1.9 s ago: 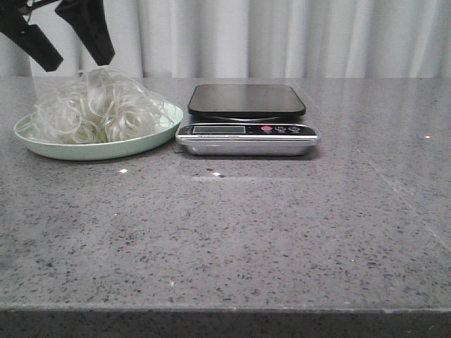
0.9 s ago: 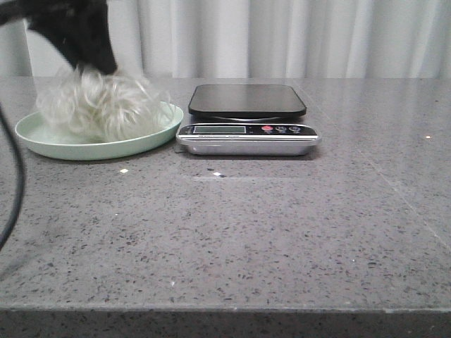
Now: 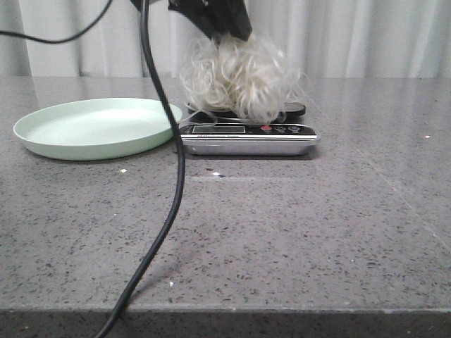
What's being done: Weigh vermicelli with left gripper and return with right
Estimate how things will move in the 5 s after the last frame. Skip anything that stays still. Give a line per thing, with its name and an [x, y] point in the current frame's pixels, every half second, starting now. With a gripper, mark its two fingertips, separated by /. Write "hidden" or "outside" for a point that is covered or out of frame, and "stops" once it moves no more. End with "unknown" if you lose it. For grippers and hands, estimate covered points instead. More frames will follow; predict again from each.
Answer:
left gripper: [223, 42]/[245, 39] [213, 27]/[262, 9] outside outside outside outside outside outside outside outside outside

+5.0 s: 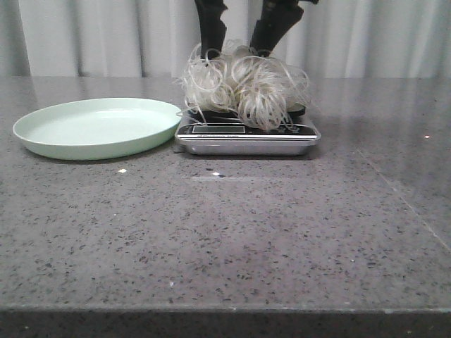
white vermicelli bundle: [245, 86] [193, 37] [145, 35] [104, 99] [97, 110] stops
right gripper: [210, 63]/[255, 61] outside outside [87, 56]/[137, 57] outside outside outside outside outside outside outside

